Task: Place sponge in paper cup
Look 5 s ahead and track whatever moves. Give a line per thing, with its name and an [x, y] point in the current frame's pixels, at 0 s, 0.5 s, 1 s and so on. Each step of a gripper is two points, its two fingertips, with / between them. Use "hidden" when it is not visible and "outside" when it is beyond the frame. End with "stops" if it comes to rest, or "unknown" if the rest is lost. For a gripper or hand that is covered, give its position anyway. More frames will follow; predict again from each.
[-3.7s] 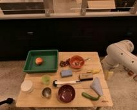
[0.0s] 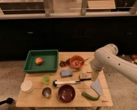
robot's right gripper: [92, 81]/[89, 65] [89, 81]/[86, 66] [85, 81]/[82, 66] [81, 81]/[78, 66] [79, 81]/[75, 67] [79, 80]/[74, 66] [77, 80]/[73, 66] [76, 80]/[71, 67] [74, 79]/[70, 66] [73, 79]/[68, 66] [72, 79]/[68, 67]

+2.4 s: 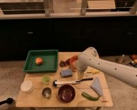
robot's right gripper: [79, 80]/[74, 66] [77, 80]/[73, 66] [76, 79]/[72, 66] [75, 79]/[70, 66] [74, 79]/[69, 67] [73, 79]/[68, 67] [72, 80]/[67, 67] [71, 80]/[66, 68] [71, 80]/[66, 68] [71, 81]/[66, 69] [71, 81]/[66, 69]

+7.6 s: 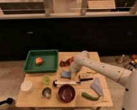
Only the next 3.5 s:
robot's right gripper: [72, 79]/[69, 72] [70, 77]/[70, 75] [70, 79]/[67, 72] [69, 82]/[67, 69] [68, 81]/[66, 68] [68, 80]/[66, 68] [68, 80]/[66, 68] [67, 77]/[67, 72]

